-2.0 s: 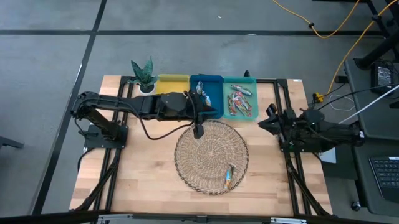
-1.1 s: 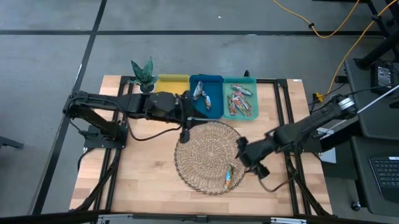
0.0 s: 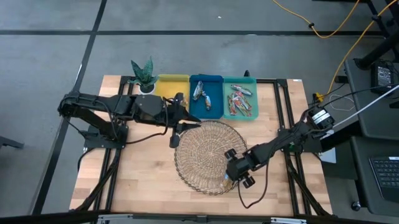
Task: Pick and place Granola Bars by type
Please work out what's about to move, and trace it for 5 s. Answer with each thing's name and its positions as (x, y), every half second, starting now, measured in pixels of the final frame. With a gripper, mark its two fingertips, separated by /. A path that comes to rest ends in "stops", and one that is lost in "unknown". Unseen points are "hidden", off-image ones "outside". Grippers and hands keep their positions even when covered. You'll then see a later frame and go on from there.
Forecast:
wrapped granola bar: (228, 177) (224, 174) (226, 157) (232, 135) (231, 124) (225, 120) (220, 115) (219, 115) stops
robot's left gripper: (201, 122)/(200, 125) (201, 121)/(201, 124) (201, 120)/(201, 123) (201, 117)/(201, 120) (207, 110)/(208, 115) (211, 102)/(213, 114) (215, 105)/(217, 118) (217, 108)/(219, 120) (218, 110)/(219, 114) stops
robot's right gripper: (233, 176)/(230, 170) (230, 171)/(230, 171) (230, 156)/(230, 156) (236, 135)/(236, 135) (234, 115)/(234, 114) (226, 111)/(226, 111) (217, 115)/(217, 114) (216, 111)/(216, 111) (216, 114)/(216, 113) (216, 117)/(216, 112) (229, 119)/(227, 107)

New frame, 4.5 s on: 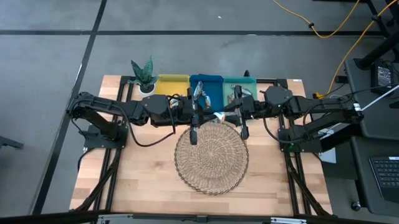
wrapped granola bar: (218, 116) (216, 115) (214, 113) (213, 113) (213, 113) (212, 113) (210, 107) (201, 86) (190, 78) (182, 84) (175, 90)
robot's left gripper: (219, 113)/(219, 113) (217, 112)/(217, 112) (213, 108)/(213, 108) (213, 108)/(213, 109) (212, 109)/(212, 109) (212, 110)/(212, 110) (210, 107)/(210, 107) (199, 86)/(200, 86) (189, 76)/(189, 76) (184, 82)/(184, 82) (178, 86)/(178, 86)
robot's right gripper: (216, 117)/(216, 112) (229, 119)/(227, 107) (262, 106)/(262, 97) (281, 104)/(281, 103) (267, 117)/(267, 117) (253, 127)/(253, 127) (251, 132)/(251, 131) stops

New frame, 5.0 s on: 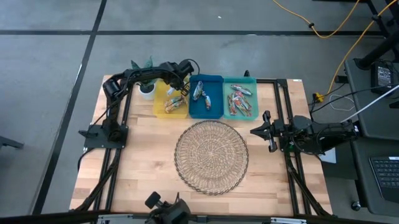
robot's left gripper: (178, 86)/(178, 86) (173, 88)/(176, 90) (180, 82)/(183, 86) (181, 83)/(184, 89) (166, 97)/(168, 103) (148, 106)/(146, 112) (151, 114)/(150, 119) (159, 119)/(159, 125) stops

